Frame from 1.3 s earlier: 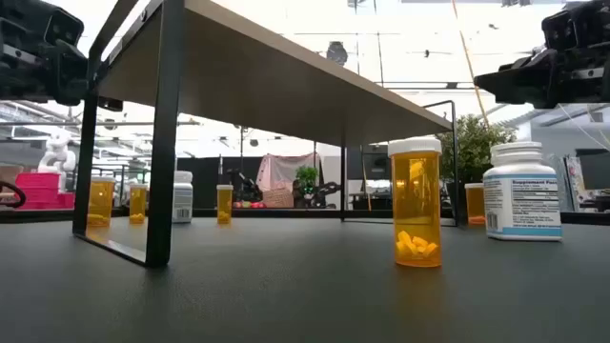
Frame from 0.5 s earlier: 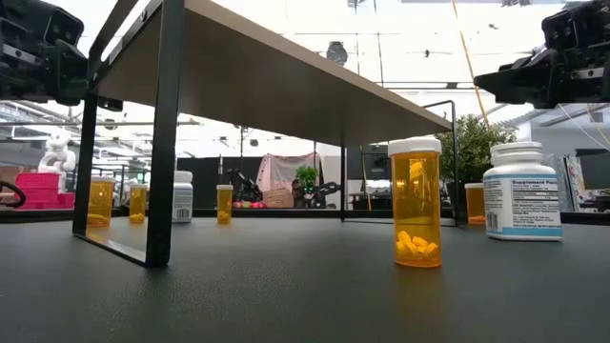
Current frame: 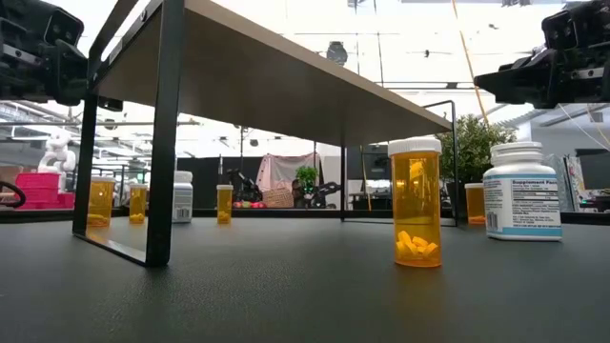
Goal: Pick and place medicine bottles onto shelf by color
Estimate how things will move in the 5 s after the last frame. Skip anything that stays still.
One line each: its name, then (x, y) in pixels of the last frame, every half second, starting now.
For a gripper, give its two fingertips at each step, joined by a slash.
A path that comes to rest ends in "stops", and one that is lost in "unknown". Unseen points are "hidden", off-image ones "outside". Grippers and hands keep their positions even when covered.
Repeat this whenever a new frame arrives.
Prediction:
left gripper: (126, 80)/(139, 101) (126, 80)/(139, 101) (126, 80)/(139, 101) (126, 80)/(139, 101) (126, 80)/(139, 101) (126, 80)/(139, 101) (126, 78)/(139, 99) (126, 75)/(139, 96) (130, 42)/(141, 69) (133, 11)/(143, 42) outside
right gripper: (474, 81)/(497, 100) (474, 81)/(497, 100) (474, 81)/(497, 100) (474, 81)/(497, 100) (474, 81)/(497, 100) (474, 81)/(497, 100) (474, 81)/(497, 100) (474, 81)/(497, 100) (474, 81)/(497, 100) (474, 81)/(497, 102) (474, 81)/(498, 112)

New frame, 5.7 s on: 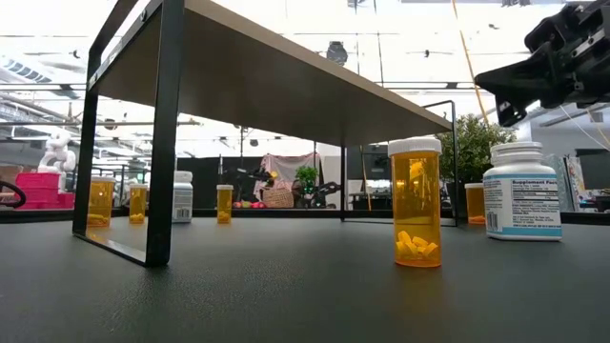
left gripper: outside outside outside outside outside (151, 11)/(127, 41) (157, 16)/(132, 44) (162, 36)/(139, 60) (175, 74)/(151, 88) (187, 120)/(161, 111) (187, 123)/(161, 112)
right gripper: (475, 80)/(501, 125) (482, 19)/(499, 71) (466, 3)/(484, 23) (461, 3)/(486, 16) (460, 6)/(494, 18) (458, 10)/(501, 21) (451, 16)/(495, 27) (448, 5)/(495, 22) (450, 3)/(496, 21) (451, 0)/(489, 20) (449, 0)/(486, 18)

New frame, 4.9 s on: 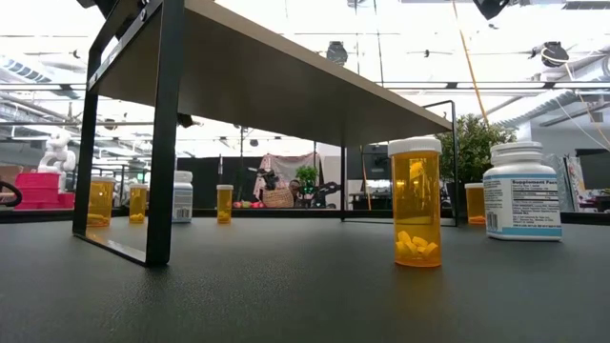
white supplement bottle with blue label: (178, 197) (178, 197) (178, 197) (178, 197) (178, 197) (178, 197) (178, 197) (177, 197) (177, 172) (179, 131) (189, 94)
left gripper: (187, 127)/(162, 115) (189, 107)/(158, 97) (186, 122)/(158, 115) (182, 137)/(158, 132) (183, 158)/(161, 155) (184, 175)/(164, 174) (184, 181)/(168, 180) (182, 180)/(168, 179) (181, 155)/(167, 155) (182, 114)/(168, 114) (190, 78)/(177, 78)
right gripper: (450, 0)/(487, 19) (446, 0)/(482, 16) (442, 0)/(479, 16) (439, 0)/(477, 16) (426, 4)/(471, 21) (417, 8)/(467, 26) (416, 9)/(467, 26) (417, 11)/(467, 27) (416, 10)/(466, 27) (413, 7)/(466, 26) (394, 5)/(450, 28)

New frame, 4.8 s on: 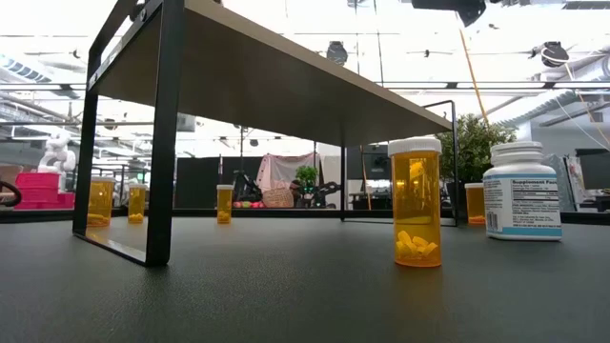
white supplement bottle with blue label: (180, 106) (202, 75) (224, 45) (246, 14) (263, 4) (291, 12) (289, 6) (316, 0) (342, 0) (348, 0) (355, 0)
left gripper: (182, 90)/(169, 90) (202, 60)/(189, 61) (221, 30)/(209, 32) (241, 0)/(229, 3) outside outside outside outside outside outside outside
right gripper: (412, 5)/(465, 26) (368, 6)/(427, 30) (324, 7)/(388, 35) (280, 8)/(350, 40) (293, 4)/(367, 19) (295, 11)/(368, 23) (294, 7)/(360, 23) (310, 0)/(356, 21) (320, 0)/(359, 13) (322, 0)/(359, 15) outside

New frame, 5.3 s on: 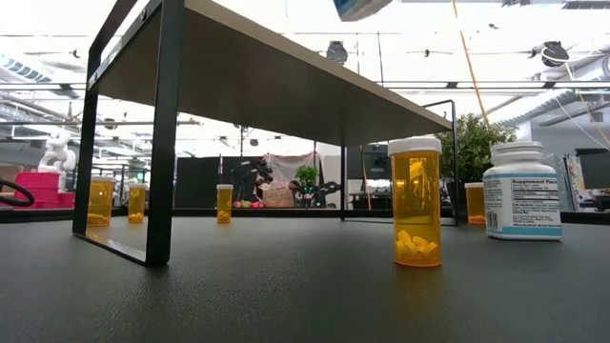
white supplement bottle with blue label: (358, 0) (352, 7) (351, 16) (352, 13) (356, 6) (365, 4) hidden hidden hidden (360, 15) (358, 18)
left gripper: outside outside (364, 3)/(333, 11) (367, 2)/(334, 10) outside outside outside outside outside (369, 43)/(348, 40) (369, 45)/(347, 44)
right gripper: outside outside (348, 0)/(374, 1) (352, 0)/(375, 7) (359, 0)/(382, 3) (366, 0)/(393, 1) outside outside outside outside outside

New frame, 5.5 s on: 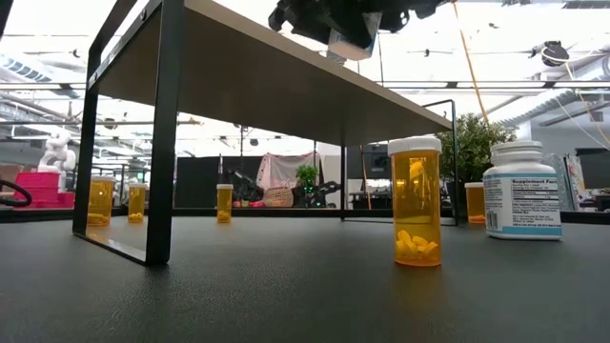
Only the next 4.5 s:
white supplement bottle with blue label: (356, 21) (360, 23) (360, 23) (358, 25) (351, 30) (341, 34) (339, 37) (339, 38) (341, 37) (347, 37)
left gripper: (368, 48)/(346, 47) (373, 49)/(349, 49) (371, 50)/(348, 50) (363, 54)/(343, 54) (356, 62)/(337, 60) (347, 66)/(329, 63) (344, 69)/(326, 66) (344, 68)/(326, 66) (345, 68)/(327, 65) (351, 70)/(333, 66)
right gripper: (367, 0)/(380, 26) (365, 13)/(383, 30) (364, 17)/(381, 34) (359, 18)/(377, 37) (345, 19)/(371, 39) (322, 28)/(363, 44) (312, 34)/(354, 43) (311, 32)/(352, 53) (310, 31)/(353, 48) (308, 30)/(357, 36)

